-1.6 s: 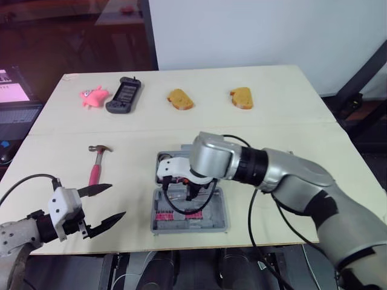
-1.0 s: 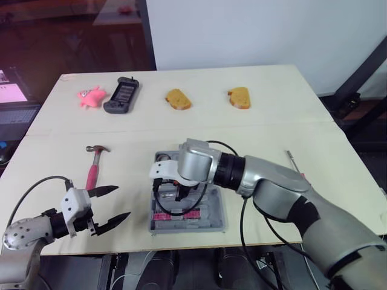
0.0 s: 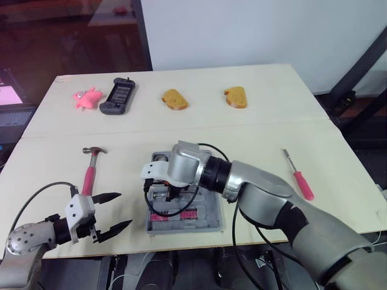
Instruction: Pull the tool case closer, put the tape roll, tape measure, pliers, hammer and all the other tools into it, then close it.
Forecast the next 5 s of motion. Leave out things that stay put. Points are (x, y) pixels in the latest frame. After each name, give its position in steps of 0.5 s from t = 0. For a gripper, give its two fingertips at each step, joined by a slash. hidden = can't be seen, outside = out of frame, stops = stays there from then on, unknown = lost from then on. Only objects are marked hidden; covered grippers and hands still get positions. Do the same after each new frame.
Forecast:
pink-handled hammer: (91, 170) (91, 170) (91, 170) (91, 170) (91, 170) (93, 169) (94, 169) (96, 168) (96, 168) (96, 168) (100, 166)
pink-handled screwdriver: (300, 177) (300, 177) (300, 177) (300, 177) (300, 177) (301, 177) (302, 178) (303, 179) (303, 179) (303, 179) (307, 182)
left gripper: (122, 194)/(132, 220) (122, 190)/(132, 216) (122, 186)/(132, 212) (122, 183)/(132, 209) (122, 182)/(131, 209) (110, 180)/(121, 205) (92, 178)/(106, 200) (75, 175)/(91, 195) (51, 176)/(73, 191) (27, 177)/(54, 188) (39, 182)/(70, 183)
right gripper: (169, 198)/(169, 191) (171, 193)/(171, 181) (173, 187)/(174, 171) (173, 186)/(174, 170) (171, 189)/(172, 184) (186, 187)/(190, 180) (212, 183)/(220, 170) (237, 179)/(250, 159) (252, 175)/(264, 154) (266, 171)/(278, 149) (234, 166)/(237, 139)

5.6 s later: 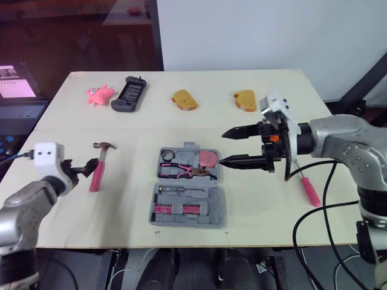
pink-handled hammer: (100, 165) (99, 166) (100, 165) (100, 165) (105, 170) (131, 182) (157, 184) (173, 190) (185, 195) (187, 196) (188, 198)
left gripper: (74, 162)/(98, 159) (88, 155)/(112, 155) (94, 154)/(114, 153) (100, 154)/(108, 154) (121, 159)/(125, 162) (153, 178)/(155, 184) (177, 181)/(178, 187) (190, 187)/(192, 193) (202, 192)/(203, 198) (204, 193)/(205, 199) (206, 195)/(207, 200)
right gripper: (218, 162)/(221, 136) (220, 166)/(223, 140) (218, 163)/(224, 137) (218, 161)/(225, 135) (224, 168)/(228, 140) (249, 182)/(252, 153) (254, 183)/(259, 155) (255, 197)/(258, 169) (256, 209)/(256, 180) (254, 207)/(255, 178) (253, 205)/(255, 176)

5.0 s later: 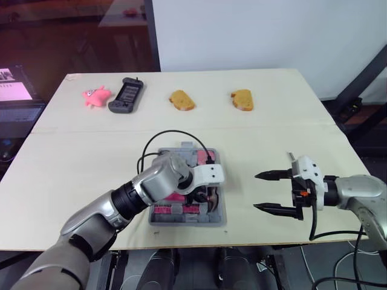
left gripper: (206, 195)/(207, 200) (197, 195)/(199, 198) (192, 193)/(193, 197) (189, 193)/(190, 197) (191, 193)/(192, 196) (179, 189)/(182, 196) (121, 168)/(133, 187) (51, 187)/(72, 200) (49, 174)/(71, 187) (116, 149)/(126, 171) (147, 145)/(153, 171)
right gripper: (253, 205)/(255, 176) (251, 205)/(252, 176) (246, 202)/(247, 173) (242, 199)/(243, 169) (243, 201)/(243, 171) (247, 201)/(248, 171) (266, 193)/(272, 168) (298, 192)/(311, 172) (298, 188)/(310, 169) (308, 196)/(325, 179) (312, 195)/(325, 182)

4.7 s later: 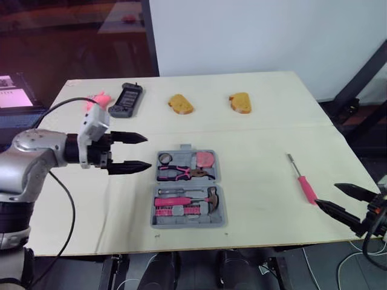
pink-handled screwdriver: (304, 182) (306, 182) (307, 182) (306, 181) (304, 179) (288, 183) (269, 187) (260, 189) stops
left gripper: (148, 140)/(152, 165) (147, 148)/(153, 174) (145, 156)/(153, 184) (142, 159)/(152, 187) (140, 157)/(152, 184) (138, 157)/(150, 185) (137, 158)/(148, 187) (136, 158)/(147, 187) (135, 156)/(147, 186) (131, 160)/(145, 189) (133, 175)/(145, 206)
right gripper: (314, 200)/(334, 184) (310, 192)/(320, 181) (305, 184)/(306, 178) (295, 180)/(295, 175) (295, 178)/(300, 174) (281, 181)/(287, 177) (262, 186)/(268, 182) (256, 179)/(261, 175) (258, 167)/(265, 161) (254, 163)/(273, 153) (244, 177)/(265, 175)

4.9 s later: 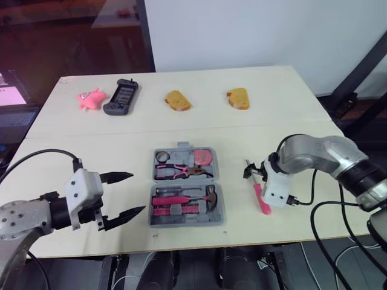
left gripper: (134, 175)/(146, 206) (132, 175)/(144, 206) (131, 175)/(143, 206) (130, 172)/(143, 203) (138, 164)/(151, 196) (142, 162)/(155, 194) (140, 169)/(148, 202) (138, 177)/(141, 212) (135, 182)/(138, 217) (131, 185)/(135, 219) (130, 184)/(134, 219)
right gripper: (244, 176)/(266, 173) (242, 184)/(262, 181) (255, 185)/(261, 184) (261, 186)/(263, 181) (255, 192)/(260, 188) (249, 193)/(260, 185) (246, 195)/(263, 183) (248, 198)/(264, 185) (253, 192)/(261, 186) (254, 190)/(260, 186) (251, 188)/(257, 184)

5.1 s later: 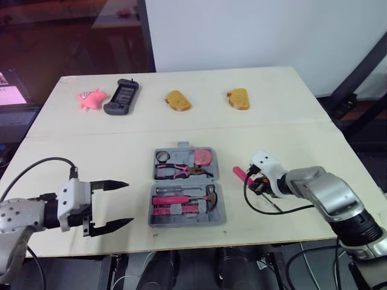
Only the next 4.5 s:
pink-handled screwdriver: (256, 188) (253, 178) (241, 192) (244, 187) (248, 183) (250, 179) (250, 179) (246, 178) (226, 187) (198, 206)
left gripper: (129, 184)/(134, 219) (126, 184)/(132, 218) (126, 190)/(133, 224) (128, 188)/(135, 221) (129, 185)/(136, 218) (130, 182)/(137, 215) (129, 181)/(136, 213) (126, 183)/(133, 215) (119, 193)/(126, 226) (117, 203)/(124, 238)
right gripper: (250, 188)/(256, 183) (249, 180)/(252, 175) (236, 194)/(238, 188) (239, 190)/(244, 182) (242, 187)/(250, 176) (243, 184)/(255, 171) (243, 182)/(253, 173) (242, 180)/(246, 174) (225, 191)/(226, 185) (198, 209)/(198, 203)

